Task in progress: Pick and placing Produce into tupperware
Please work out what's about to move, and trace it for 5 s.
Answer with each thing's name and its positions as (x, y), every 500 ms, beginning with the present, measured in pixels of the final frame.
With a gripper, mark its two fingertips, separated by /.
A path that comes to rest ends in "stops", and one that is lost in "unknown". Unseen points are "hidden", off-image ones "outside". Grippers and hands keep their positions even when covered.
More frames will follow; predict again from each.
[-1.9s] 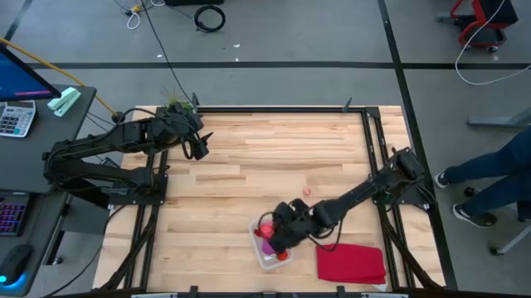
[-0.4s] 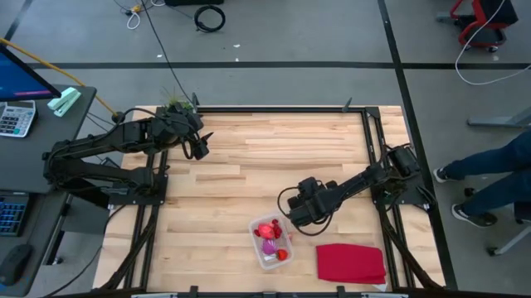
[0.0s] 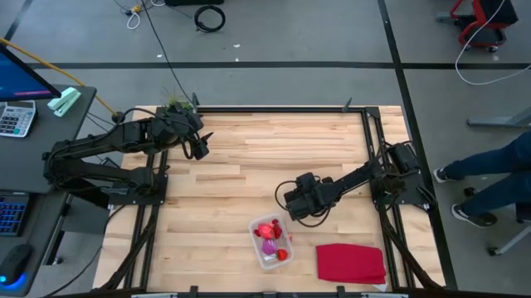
clear plastic tupperware: (271, 242) (271, 242) (271, 242) (271, 242) (271, 241) (271, 241) (273, 241) (277, 239) (263, 236) (265, 225) (267, 215)
large pinkish-red fruit: (265, 231) (265, 231) (265, 231) (265, 231) (266, 231) (266, 230) (268, 230) (270, 232) (256, 229) (258, 219) (260, 209)
purple toy vegetable: (269, 247) (269, 247) (269, 247) (269, 247) (269, 246) (269, 246) (271, 246) (276, 247) (264, 244) (266, 233) (268, 222)
small red tomato: (281, 254) (281, 254) (281, 254) (281, 254) (282, 254) (282, 254) (282, 254) hidden hidden hidden (282, 216)
robot's right gripper: (300, 186)/(308, 183) (298, 184)/(304, 182) (297, 186)/(301, 184) (266, 210)/(270, 207) (275, 235)/(280, 229) (280, 236)/(285, 229) (289, 237)/(293, 233) (295, 233)/(297, 232) (277, 229)/(278, 227) (278, 206)/(280, 204) (275, 198)/(281, 192)

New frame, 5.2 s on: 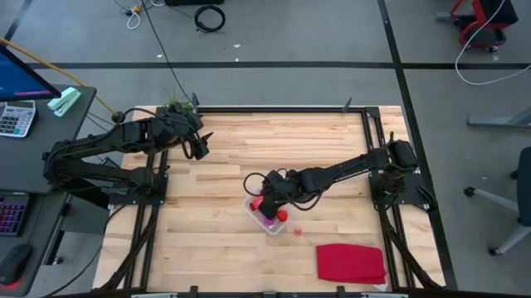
small pink fruit piece: (298, 232) hidden hidden hidden hidden hidden hidden (275, 203) hidden hidden hidden
robot's right gripper: (268, 199)/(274, 193) (288, 244)/(295, 238) (301, 234)/(308, 228) (296, 231)/(302, 226) (297, 240)/(304, 235) (296, 234)/(300, 232) (303, 229)/(306, 227) (291, 200)/(295, 198) (272, 205)/(277, 201) (270, 205)/(276, 198) (276, 197)/(281, 189)

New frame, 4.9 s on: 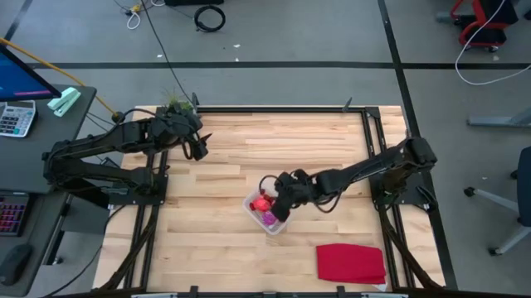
robot's left gripper: (201, 118)/(211, 133) (182, 132)/(193, 146) (167, 136)/(176, 150) (160, 132)/(169, 146) (160, 131)/(168, 144) (160, 132)/(169, 144) (176, 139)/(186, 151) (143, 121)/(148, 135) (176, 157)/(170, 176) (202, 170)/(197, 188) (206, 174)/(201, 191)
robot's right gripper: (273, 200)/(278, 192) (299, 167)/(304, 158) (311, 185)/(312, 176) (330, 185)/(327, 176) (339, 183)/(337, 173) (341, 182)/(338, 172) (338, 183)/(336, 173) (337, 184)/(335, 174) (335, 186)/(333, 176) stops

